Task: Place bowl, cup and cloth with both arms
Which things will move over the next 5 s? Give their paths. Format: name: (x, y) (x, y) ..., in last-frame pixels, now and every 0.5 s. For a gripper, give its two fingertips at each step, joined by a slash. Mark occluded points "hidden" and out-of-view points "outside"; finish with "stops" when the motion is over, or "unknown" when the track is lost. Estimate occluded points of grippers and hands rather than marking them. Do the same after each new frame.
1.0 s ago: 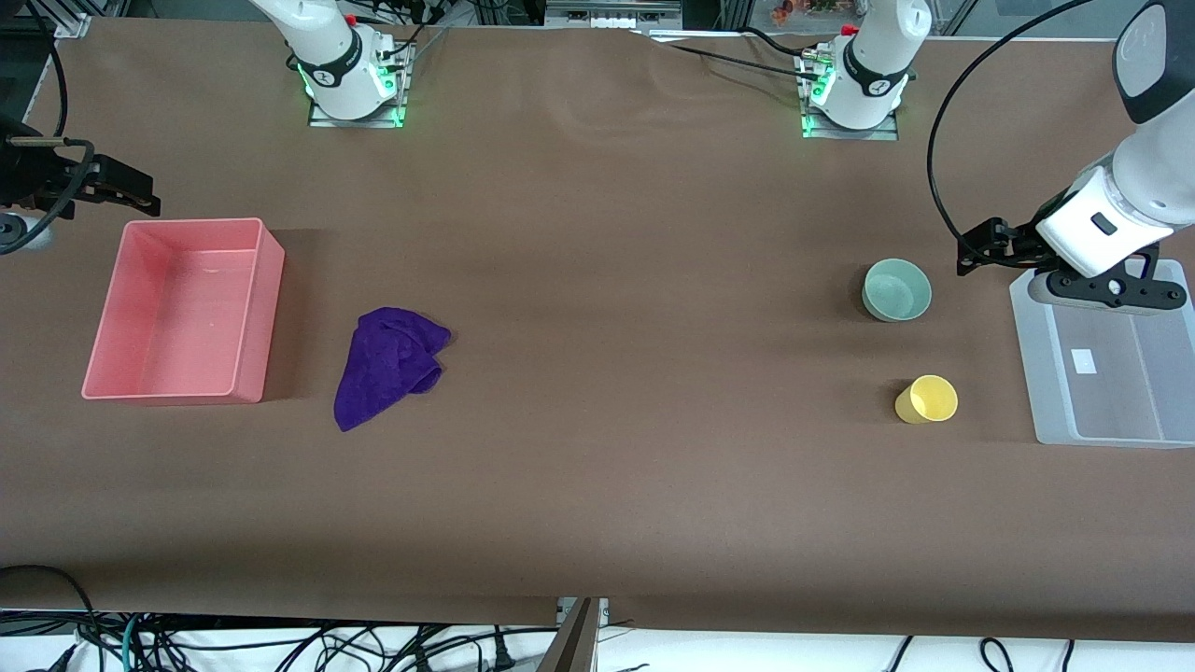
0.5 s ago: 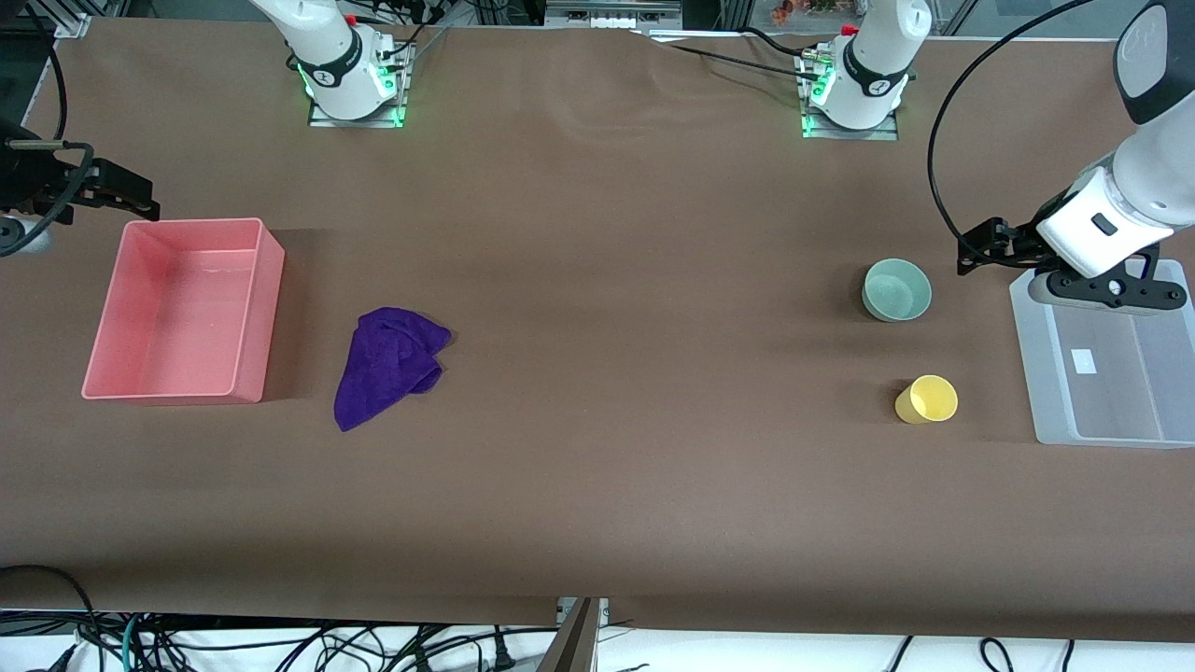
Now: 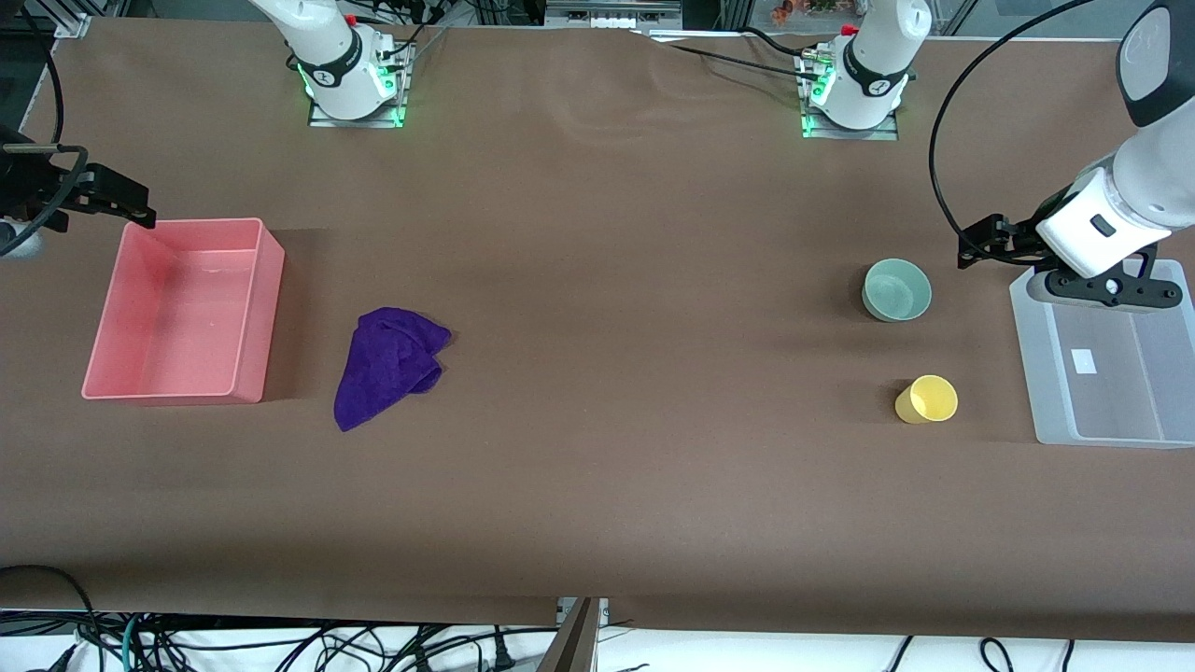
purple cloth: (388, 364) (388, 364) (388, 364) (388, 364) (388, 364) (390, 364) (376, 359) (271, 325) (147, 293) (182, 305) (204, 322)
green bowl: (896, 289) (896, 289) (896, 289) (896, 289) (896, 289) (893, 288) (906, 286) (1017, 287) (1098, 312) (1087, 338) (1089, 338)
robot's left gripper: (963, 261)/(1033, 269) (969, 262)/(1039, 269) (962, 258)/(1029, 269) (956, 302)/(1011, 327) (909, 296)/(952, 322) (902, 298)/(923, 313) (920, 310)/(921, 311) (1053, 312)/(1054, 313) (1125, 336)/(1126, 337) (1115, 351)/(1122, 356) (1119, 347)/(1161, 376)
robot's right gripper: (68, 224)/(149, 221) (77, 247)/(157, 245) (156, 307)/(224, 303) (278, 335)/(333, 331) (325, 328)/(375, 329) (363, 333)/(403, 337) (372, 340)/(379, 340) (235, 302)/(243, 301) (112, 276)/(120, 274) (152, 289)/(159, 287) (167, 301)/(189, 294)

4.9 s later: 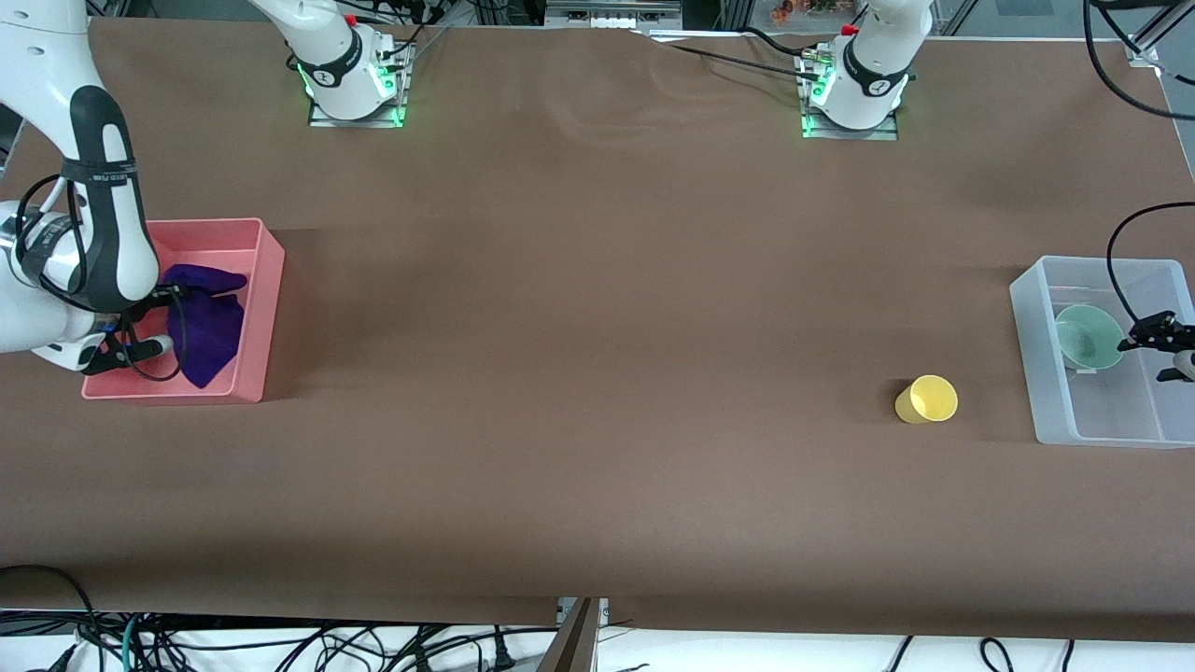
yellow cup: (926, 399) (926, 399) (926, 399) (937, 389) (1045, 341) (1093, 325) (1093, 333) (1094, 336) hidden (1092, 336) (1092, 336)
robot's left gripper: (1123, 347)/(1159, 373) (1014, 373)/(1064, 393) (939, 399)/(969, 406) (945, 398)/(947, 399) (1071, 338)/(1073, 338) (1126, 335)/(1128, 336) (1114, 335)/(1126, 341) (1089, 318)/(1142, 343) (992, 298)/(1056, 319) (950, 266)/(1019, 280) (950, 249)/(1020, 259)
robot's right gripper: (169, 299)/(187, 293) (85, 313)/(142, 294) outside/(79, 265) (42, 269)/(124, 253) (65, 249)/(147, 240) (51, 230)/(132, 223) (58, 229)/(138, 224) (67, 232)/(147, 226) stops

